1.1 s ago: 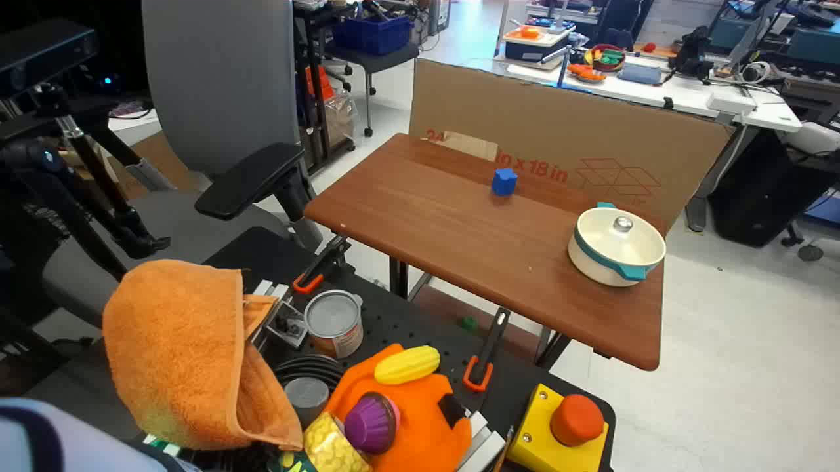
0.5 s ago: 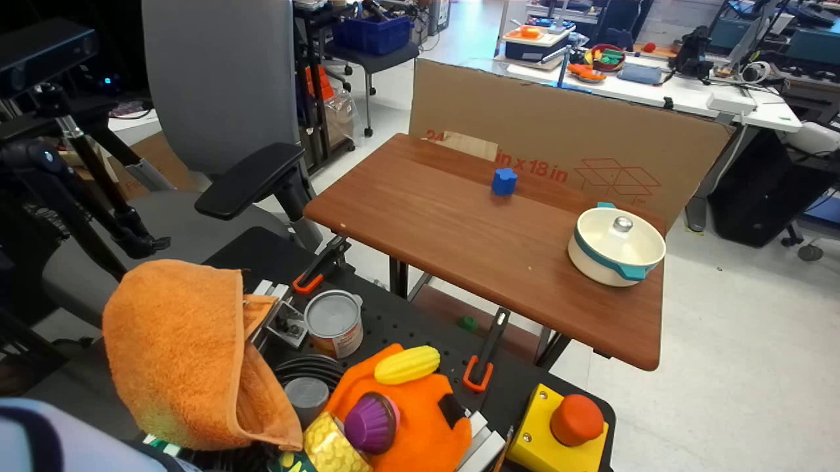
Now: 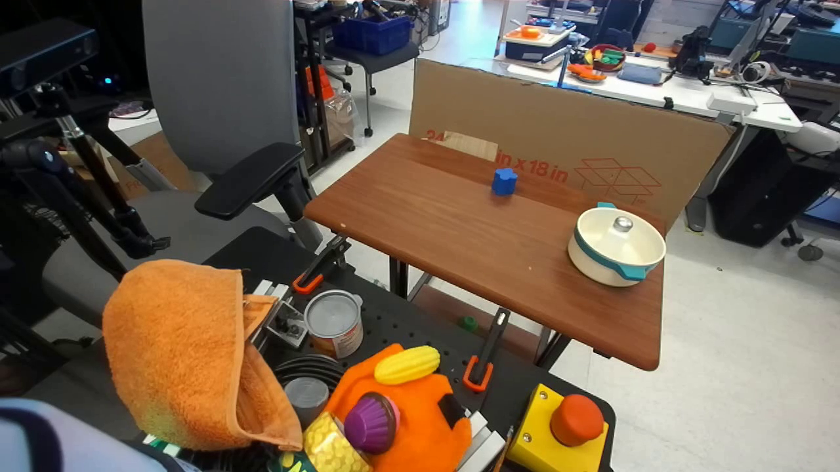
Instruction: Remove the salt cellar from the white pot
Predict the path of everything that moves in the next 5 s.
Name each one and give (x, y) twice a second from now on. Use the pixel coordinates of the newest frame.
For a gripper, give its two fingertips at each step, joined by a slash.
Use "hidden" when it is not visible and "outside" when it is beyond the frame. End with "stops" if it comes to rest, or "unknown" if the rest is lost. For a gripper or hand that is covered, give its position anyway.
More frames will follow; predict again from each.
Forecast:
white salt cellar with silver cap: (614, 240) (614, 240) (614, 240) (614, 240) (614, 240) (614, 240) (614, 240) (614, 240) (625, 207) (599, 136) (513, 138)
gripper: outside outside (699, 51)/(612, 19) (673, 140)/(603, 107) (684, 204)/(614, 175) (677, 232)/(610, 208) (664, 239)/(602, 217) (640, 247)/(608, 237) (634, 218)/(611, 212) (638, 122)/(609, 118) (513, 131)/(490, 129)

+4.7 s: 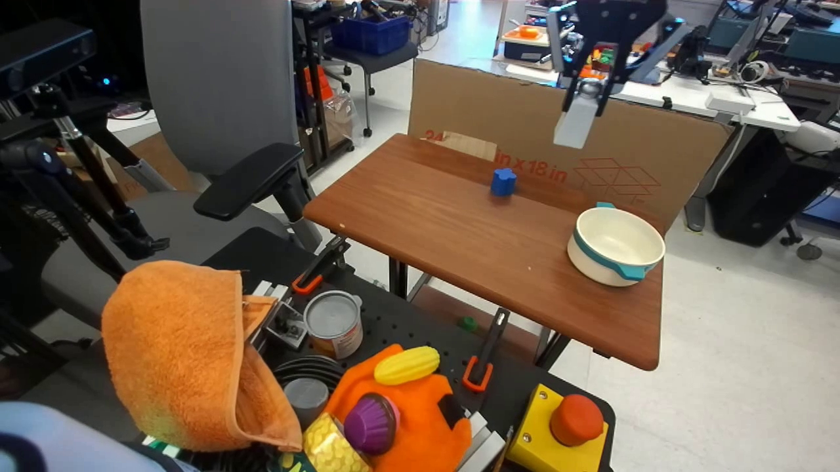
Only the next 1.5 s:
white salt cellar with silver cap: (577, 115) (480, 150) (475, 192) (475, 220)
gripper: (594, 114)/(568, 110) (490, 146)/(469, 144) (478, 203)/(459, 201) (492, 218)/(467, 215)

